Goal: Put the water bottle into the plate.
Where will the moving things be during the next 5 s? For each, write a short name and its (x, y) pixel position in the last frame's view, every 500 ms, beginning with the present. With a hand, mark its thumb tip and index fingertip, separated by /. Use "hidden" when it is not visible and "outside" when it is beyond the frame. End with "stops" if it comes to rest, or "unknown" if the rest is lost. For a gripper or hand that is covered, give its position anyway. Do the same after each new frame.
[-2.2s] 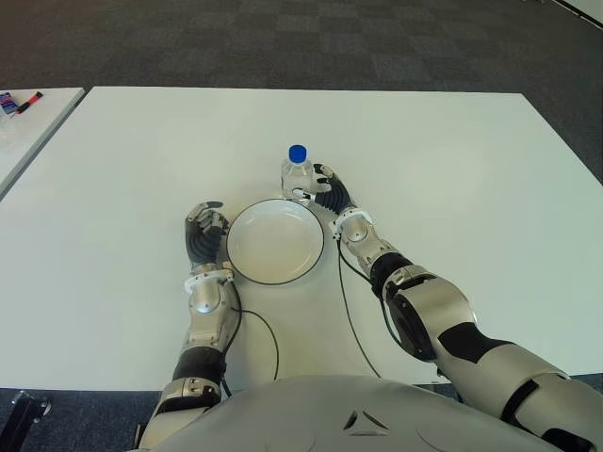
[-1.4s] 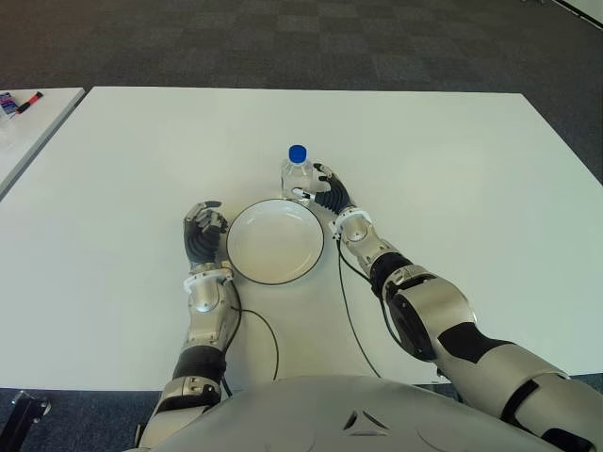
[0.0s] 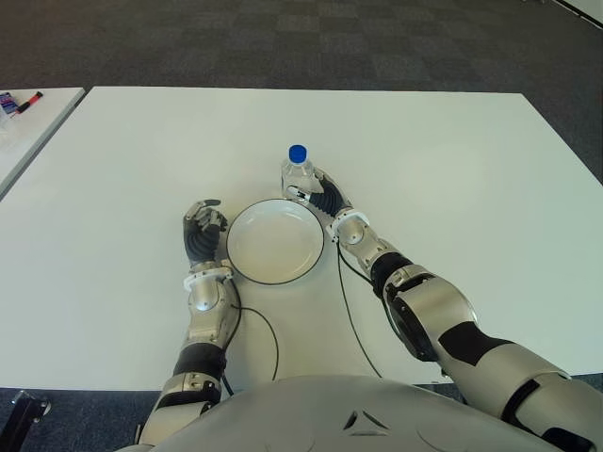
clear water bottle with blue cap: (298, 175) (298, 175) (298, 175) (297, 175) (291, 175) (283, 173) stops
right robot hand: (288, 189)/(309, 168) (287, 189)/(308, 169) (285, 191)/(306, 169) (284, 191)/(306, 169) (280, 190)/(302, 168) (274, 188)/(296, 166) (274, 187)/(295, 166) (276, 186)/(296, 165) (280, 186)/(297, 167) (284, 188)/(299, 173) (287, 189)/(301, 179)

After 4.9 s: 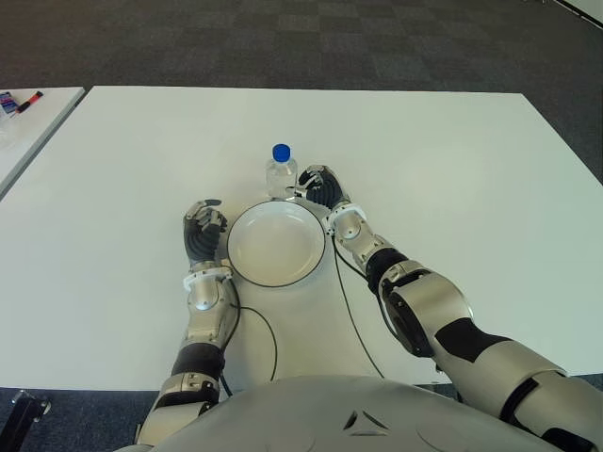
left robot hand: (223, 218)/(221, 202) (221, 218)/(220, 202) (221, 218)/(220, 202) (221, 218)/(220, 202) (214, 213)/(211, 198) (207, 208)/(203, 194) (200, 202)/(194, 189) (193, 200)/(192, 189) (186, 197)/(190, 188) stops
right robot hand: (286, 189)/(301, 179) (287, 189)/(301, 179) (288, 188)/(302, 179) (290, 188)/(303, 179) (296, 184)/(307, 172) (302, 179)/(310, 164) (307, 174)/(314, 157) (305, 176)/(310, 159) (302, 179)/(307, 160) (300, 181)/(304, 162) (300, 182)/(301, 164)

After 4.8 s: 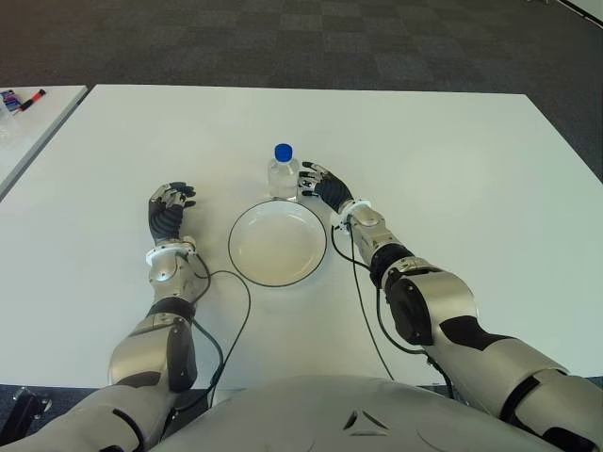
clear water bottle with blue cap: (284, 173) (282, 173) (279, 174) (275, 175) (269, 176) (267, 177) (263, 178) (262, 178) (261, 178) (255, 179) (251, 180)
left robot hand: (186, 196)/(193, 188) (184, 197)/(192, 189) (183, 198)/(192, 190) (173, 206)/(176, 195) (156, 218)/(150, 203) stops
right robot hand: (300, 182)/(302, 164) (299, 183)/(299, 165) (296, 184)/(295, 167) (292, 186)/(290, 169) (287, 189)/(285, 171) (285, 190)/(282, 172) (283, 192)/(281, 174) (283, 192)/(281, 174) (282, 192)/(281, 175) (280, 194)/(276, 178) (278, 195)/(270, 181)

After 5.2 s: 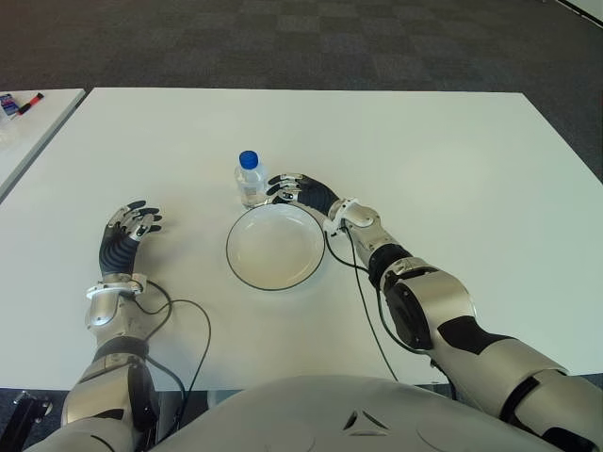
white plate with dark rim: (275, 247) (275, 248) (275, 250) (275, 252) (275, 253) (275, 254) (275, 254) (274, 258) (274, 264) stops
right robot hand: (278, 195)/(269, 182) (279, 196)/(269, 183) (278, 197)/(269, 183) (278, 197)/(268, 183) (278, 197)/(268, 182) (278, 198)/(268, 182) (278, 200)/(269, 184) (279, 202)/(269, 184) (279, 207)/(269, 187) stops

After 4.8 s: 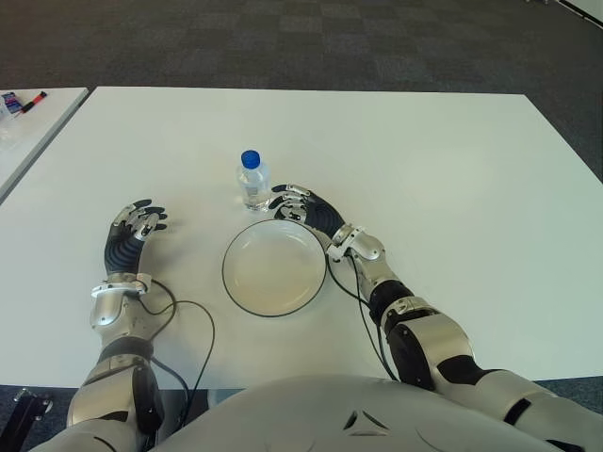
left robot hand: (158, 216)/(152, 201) (159, 216)/(153, 201) (159, 216)/(153, 201) (159, 216)/(153, 201) (160, 215)/(154, 200) (161, 214)/(154, 199) (164, 212)/(157, 197) (171, 208)/(163, 195) (177, 201)/(163, 188) (188, 192)/(170, 179) (193, 187)/(174, 175)
right robot hand: (281, 211)/(271, 189) (281, 211)/(271, 189) (281, 210)/(271, 188) (282, 206)/(274, 185) (281, 187)/(275, 160) (282, 188)/(278, 162) (287, 186)/(285, 162) (292, 184)/(294, 161) stops

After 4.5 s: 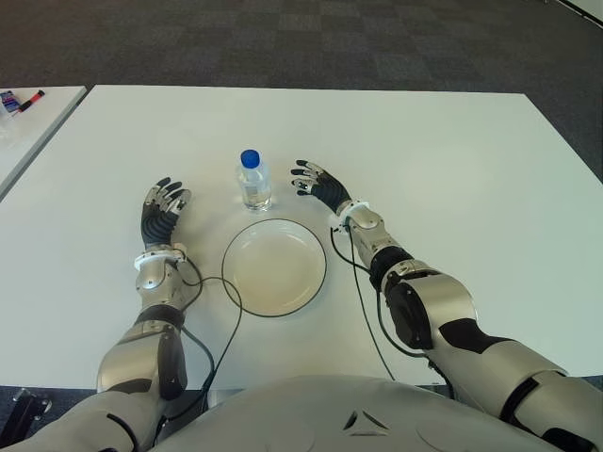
left robot hand: (188, 192)/(170, 179) (193, 187)/(174, 175) (197, 181)/(179, 170) (202, 178)/(184, 168) (206, 180)/(188, 168) (207, 180)/(190, 168) (208, 181)/(191, 169) (210, 181)/(193, 168) (220, 178)/(204, 165) (235, 176)/(222, 161) (238, 176)/(226, 159)
right robot hand: (295, 183)/(296, 162) (296, 185)/(297, 165) (297, 188)/(298, 168) (298, 190)/(299, 170) (300, 192)/(300, 171) (301, 192)/(301, 171) (301, 192)/(302, 171) (302, 192)/(303, 170) stops

